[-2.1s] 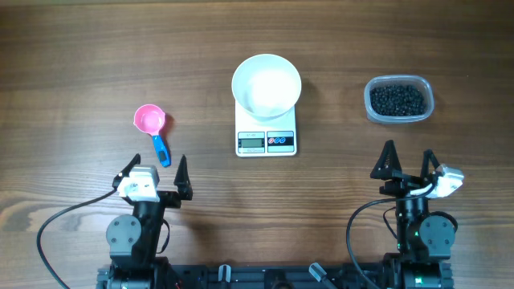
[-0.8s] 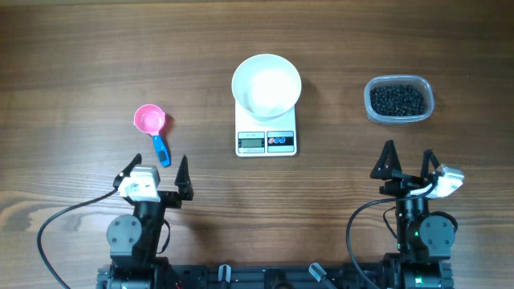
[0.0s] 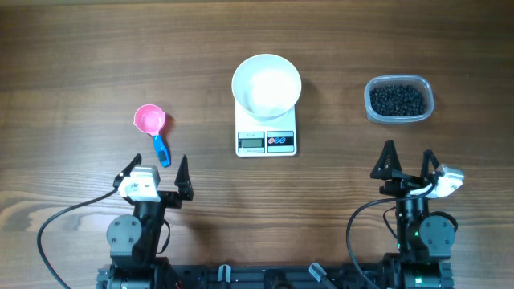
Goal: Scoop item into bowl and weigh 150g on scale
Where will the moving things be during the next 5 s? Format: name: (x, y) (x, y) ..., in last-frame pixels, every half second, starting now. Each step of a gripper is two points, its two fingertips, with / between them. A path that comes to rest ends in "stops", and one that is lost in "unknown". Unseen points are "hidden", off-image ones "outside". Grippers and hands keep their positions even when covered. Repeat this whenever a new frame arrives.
pink scoop with blue handle: (153, 130) (153, 130) (153, 130) (153, 130) (153, 130) (153, 130) (153, 130) (153, 130) (157, 124) (161, 103) (185, 84)
left gripper: (139, 154)/(185, 155) (139, 154)/(185, 155) (139, 154)/(185, 155) (139, 154)/(185, 155) (140, 153)/(186, 154) (144, 111)/(173, 118) (148, 68)/(161, 83) (146, 92)/(152, 103) (145, 105)/(146, 114) (142, 96)/(144, 106) (164, 85)/(167, 94)

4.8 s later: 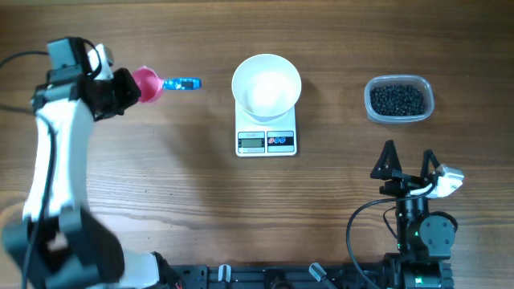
pink scoop with blue handle: (158, 84) (224, 83) (226, 84) (230, 86) (256, 101) (276, 111) (287, 112) (292, 111) stops
left gripper: (137, 84)/(141, 94) (204, 87)/(207, 93) (208, 87)/(211, 93) (212, 89)/(215, 95) (233, 99)/(236, 106) (252, 107)/(255, 115) (265, 111)/(268, 118) (270, 112)/(273, 119) stops
right gripper: (390, 140)/(428, 150) (390, 140)/(428, 150) (352, 156)/(361, 153) (337, 144)/(341, 140) (329, 123)/(332, 118) (328, 112)/(330, 107) (320, 113)/(321, 108) (313, 113)/(315, 108) (312, 112)/(313, 107) stops

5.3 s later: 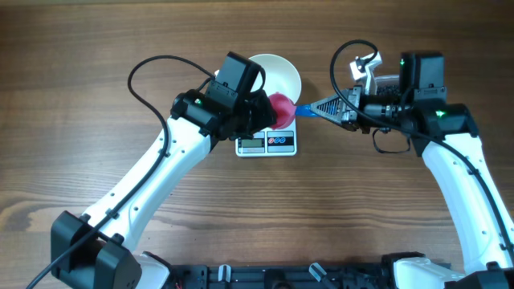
pink scoop with blue handle: (292, 111) (319, 103) (342, 106) (353, 98) (355, 108) (356, 111) (355, 113) (355, 113) (355, 113) (355, 114) (361, 116)
left gripper: (271, 111)/(275, 120) (273, 92)/(284, 115) (268, 121)/(273, 131) (292, 151)/(293, 158) (283, 150)/(286, 154) (282, 146)/(285, 148) (281, 145)/(284, 148) (280, 145)/(284, 148) (279, 147)/(282, 150) (265, 149)/(269, 153) (256, 149)/(260, 153)
right gripper: (310, 109)/(312, 104) (340, 105)/(341, 100) (361, 109)/(363, 104) (373, 101)/(375, 96) (374, 110)/(376, 105) (374, 113)/(376, 108) (373, 114)/(376, 109) (373, 115)/(376, 110) (373, 115)/(376, 110) (373, 115)/(376, 110) (377, 118)/(380, 113)

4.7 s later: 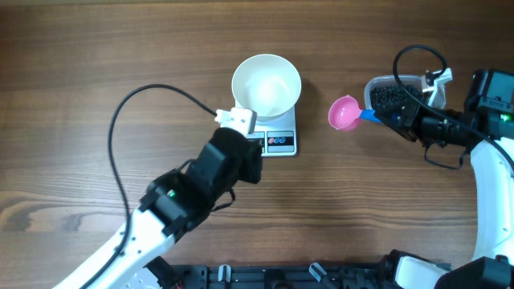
pink scoop with blue handle: (356, 114) (364, 117) (372, 119) (378, 121) stops
left gripper: (257, 149)/(260, 153) (256, 149)/(260, 153) (255, 150)/(260, 152) (251, 150)/(257, 151) (239, 148)/(245, 149) (235, 148)/(240, 150) (232, 147)/(237, 150) (231, 144)/(236, 147) stops
right gripper: (373, 116)/(376, 111) (380, 120)/(382, 115) (387, 124)/(388, 119) (392, 128)/(394, 122) stops

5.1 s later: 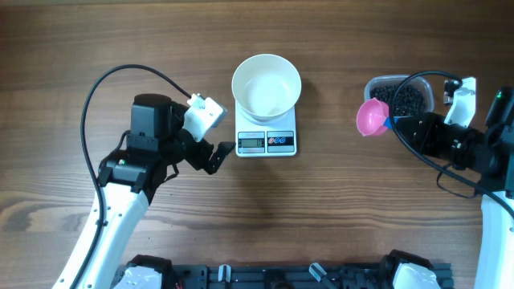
pink scoop with blue handle: (381, 120) (381, 122) (381, 122) (381, 122) (381, 123) (381, 124) (392, 119) (437, 75) (435, 83) (425, 96) (415, 96)
left gripper: (230, 142)/(235, 144) (230, 152)/(235, 155) (231, 153)/(236, 157) (232, 152)/(237, 154) stops
right gripper: (394, 125)/(396, 120) (394, 127)/(396, 122) (394, 128)/(396, 122) (394, 128)/(396, 122) (394, 128)/(396, 123) (394, 130)/(396, 124) (404, 123)/(406, 118) (448, 75)/(449, 69) (438, 79)/(441, 76) (423, 90)/(428, 90) (410, 93)/(415, 93)

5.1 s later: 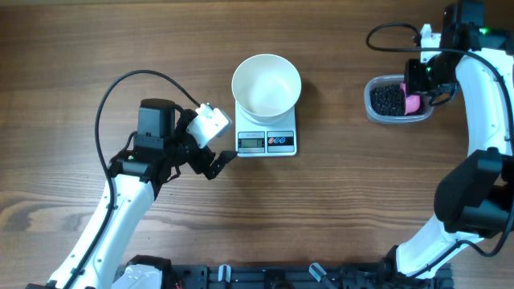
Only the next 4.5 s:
pink scoop with blue handle: (413, 96) (408, 99) (409, 100) (401, 100) (399, 101) (405, 101) (409, 102) (415, 101) (393, 90) (340, 77)
right gripper: (408, 93)/(413, 93) (408, 96)/(412, 94) (413, 99)/(414, 95) (402, 100)/(403, 96) (400, 101)/(401, 97) (412, 103)/(413, 98) (423, 105)/(424, 101) (437, 106)/(438, 101) (418, 96)/(419, 91) (368, 81)/(369, 76)

